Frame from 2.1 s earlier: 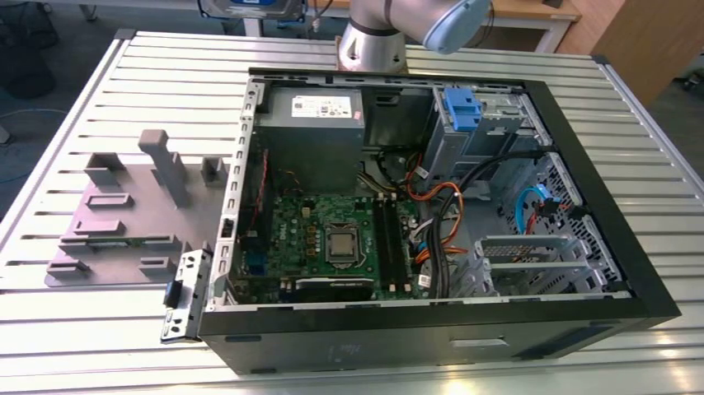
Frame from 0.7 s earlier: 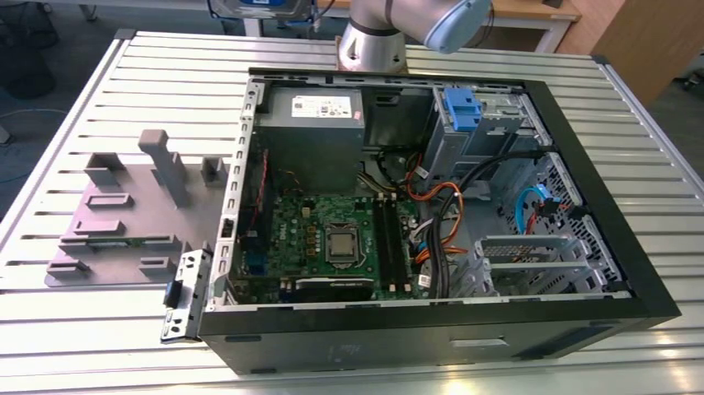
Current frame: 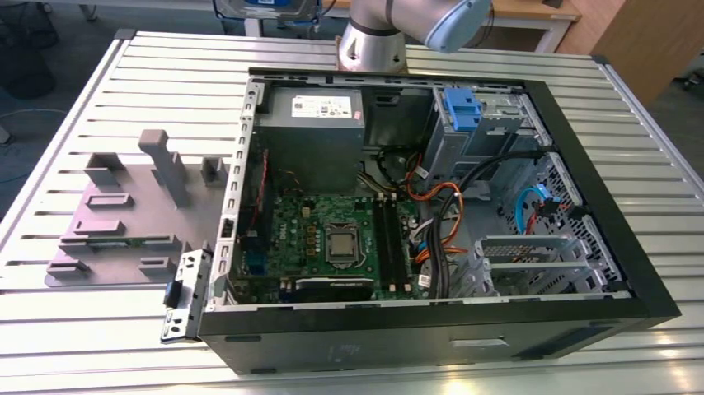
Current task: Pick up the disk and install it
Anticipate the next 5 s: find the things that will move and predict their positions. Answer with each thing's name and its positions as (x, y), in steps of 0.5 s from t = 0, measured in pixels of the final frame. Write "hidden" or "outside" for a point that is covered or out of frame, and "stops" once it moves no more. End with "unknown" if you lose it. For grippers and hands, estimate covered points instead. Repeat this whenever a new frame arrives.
hard disk in blue caddy: (267, 9) (271, 9) (275, 9) (279, 10) (283, 10) (288, 10) (292, 10) (296, 10) (300, 10) (304, 10) (308, 10)

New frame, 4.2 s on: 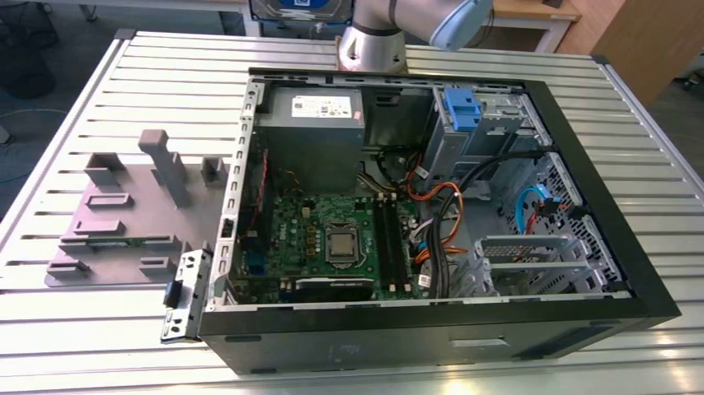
hard disk in blue caddy: (301, 10) (305, 10) (309, 10) (313, 11) (317, 11) (321, 11) (325, 11) (329, 11) (333, 11) (337, 11) (342, 11)

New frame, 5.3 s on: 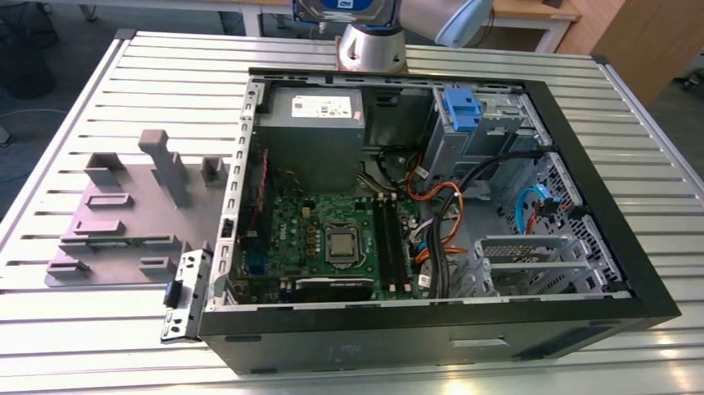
hard disk in blue caddy: (344, 11) (348, 12) (352, 12) (356, 12) (360, 12) (364, 12) (367, 12) (371, 12) (375, 13) (380, 13) (384, 13)

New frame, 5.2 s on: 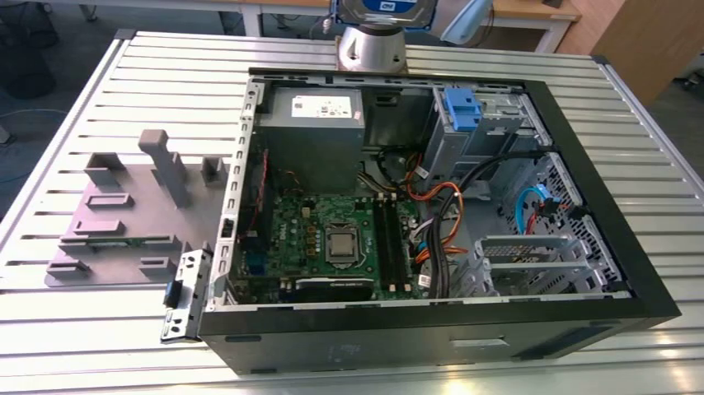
hard disk in blue caddy: (385, 13) (389, 13) (394, 13) (397, 13) (401, 13) (405, 14) (408, 14) (412, 14) (417, 14) (421, 14) (425, 14)

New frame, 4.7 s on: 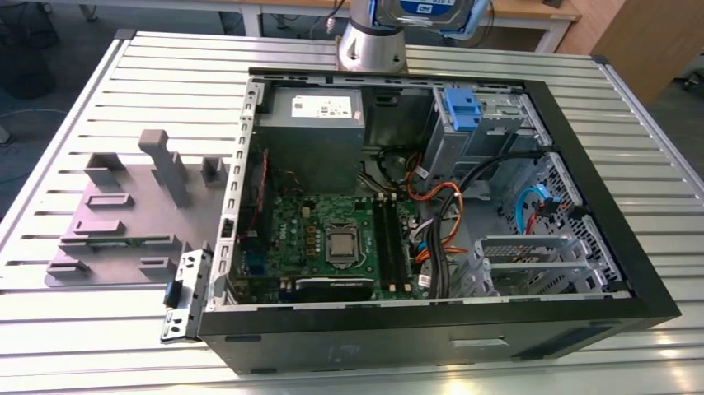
hard disk in blue caddy: (422, 14) (426, 14) (430, 14) (434, 14) (438, 15) (442, 15) (446, 15) (449, 15) (453, 15) (457, 15) (461, 15)

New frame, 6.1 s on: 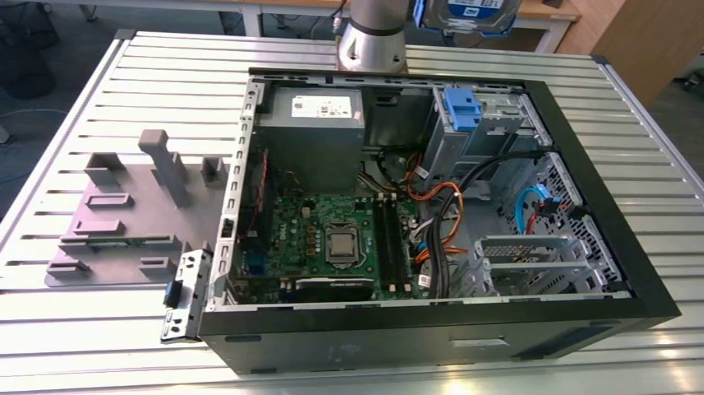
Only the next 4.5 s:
hard disk in blue caddy: (469, 15) (473, 16) (476, 16) (480, 16) (484, 16) (487, 16) (492, 16) (495, 16) stops

